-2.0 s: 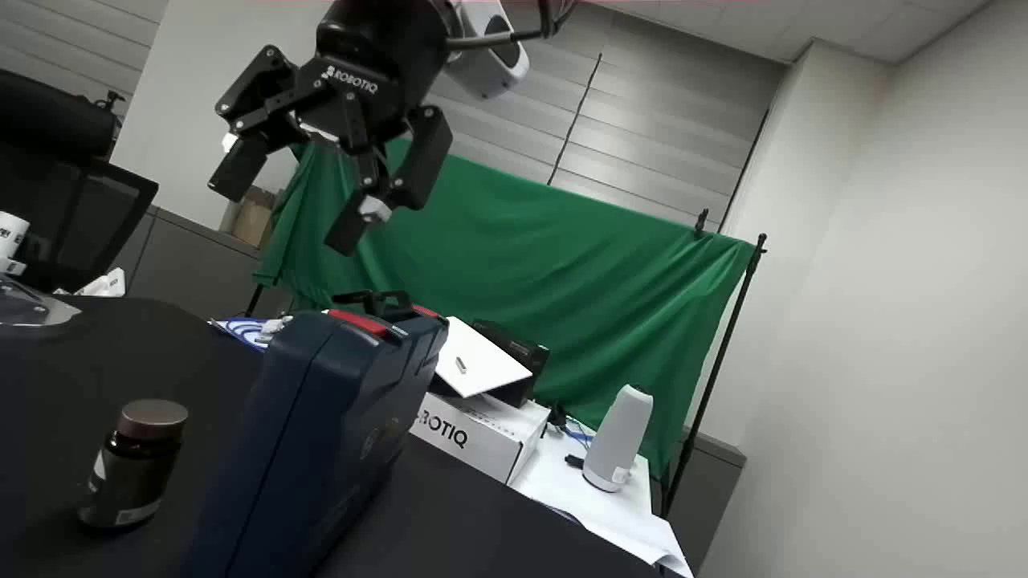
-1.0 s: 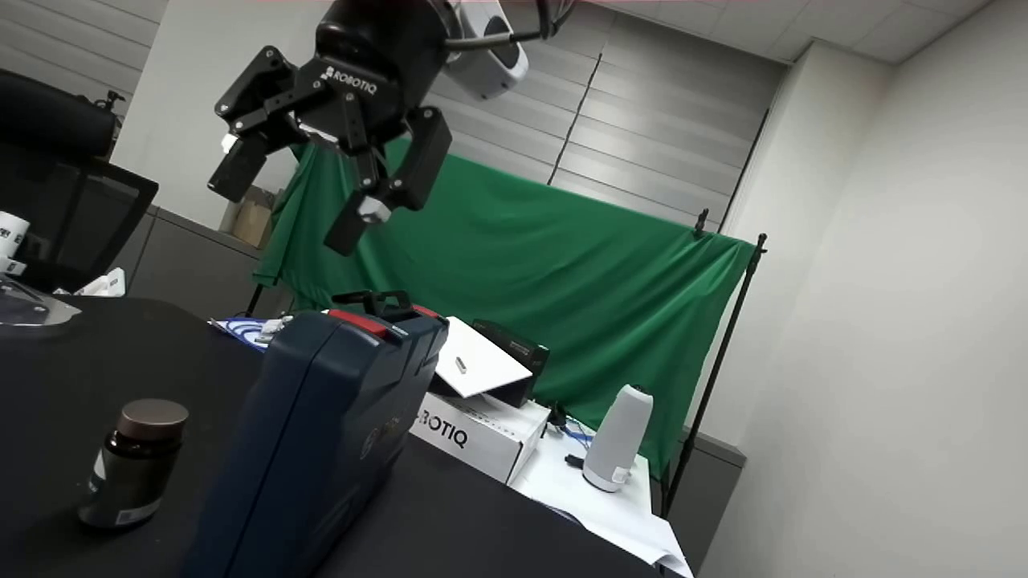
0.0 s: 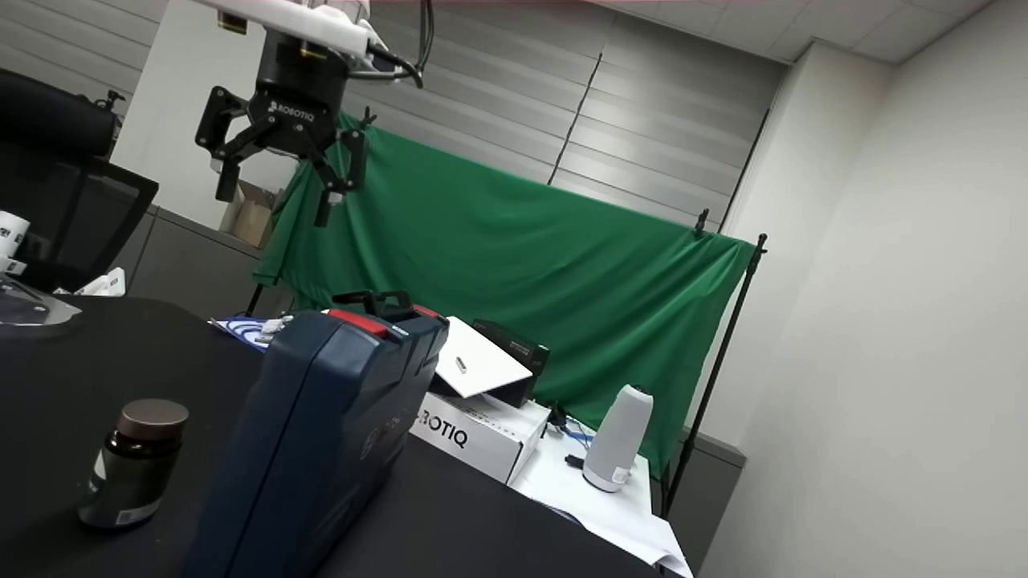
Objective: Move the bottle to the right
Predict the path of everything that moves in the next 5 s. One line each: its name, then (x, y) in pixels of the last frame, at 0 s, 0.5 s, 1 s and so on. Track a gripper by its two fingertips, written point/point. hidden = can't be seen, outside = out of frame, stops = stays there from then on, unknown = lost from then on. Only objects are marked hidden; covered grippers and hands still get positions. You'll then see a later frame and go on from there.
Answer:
gripper: (319, 225)/(231, 201) (288, 278)/(203, 255) (259, 333)/(173, 310) (255, 338)/(168, 315) (229, 361)/(137, 338) (222, 398)/(128, 379) (213, 411)/(118, 392) (209, 415)/(112, 397) (204, 419)/(105, 402) (195, 427)/(93, 412) (177, 432)/(112, 423)

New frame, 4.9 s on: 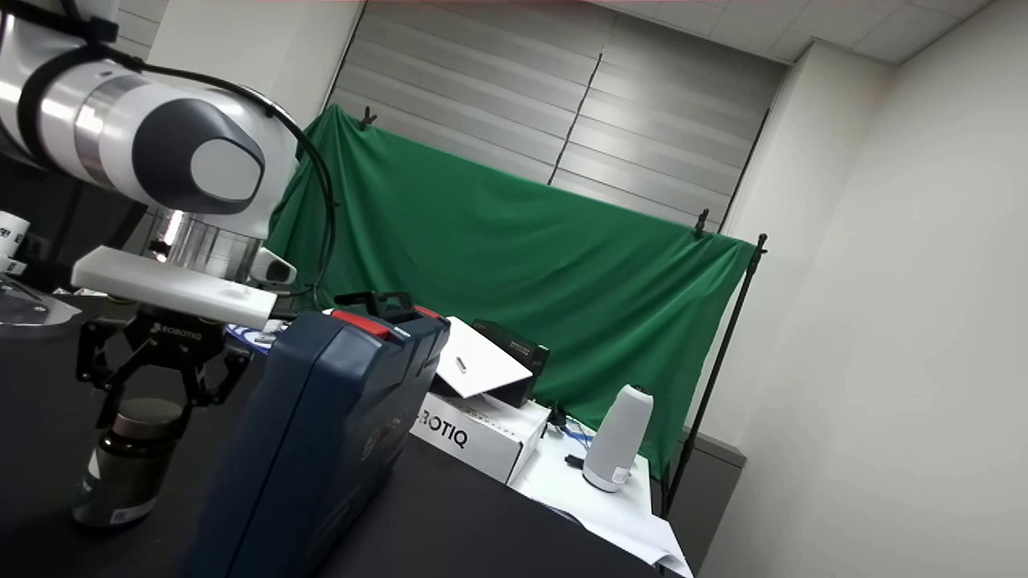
dark brown pill bottle: (128, 464) (131, 458) (161, 404) (193, 353) (208, 332) (212, 331) (240, 321) (303, 293) (338, 272) (375, 257) (430, 256)
gripper: (179, 432)/(109, 423) (179, 430)/(114, 421) (199, 383)/(138, 375) (228, 321)/(172, 314) (241, 303)/(188, 297) (240, 305)/(186, 299) (272, 297)/(223, 293) (332, 274)/(292, 272) (357, 255)/(321, 254) (392, 225)/(358, 227) (444, 204)/(411, 209)

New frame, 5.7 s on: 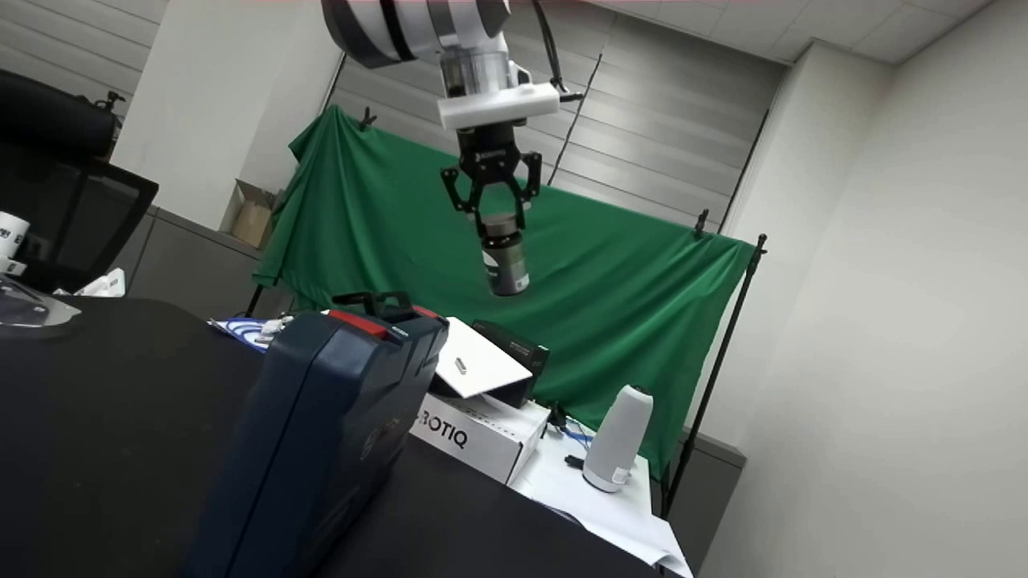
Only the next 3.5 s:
dark brown pill bottle: (503, 255) (544, 339) (512, 443) (519, 502) (526, 560) (512, 575) stops
gripper: (520, 227)/(484, 235) (569, 308)/(524, 313) (547, 420)/(497, 407) (559, 518)/(502, 497) outside/(498, 576) outside outside/(477, 571) (602, 482)/(514, 457)

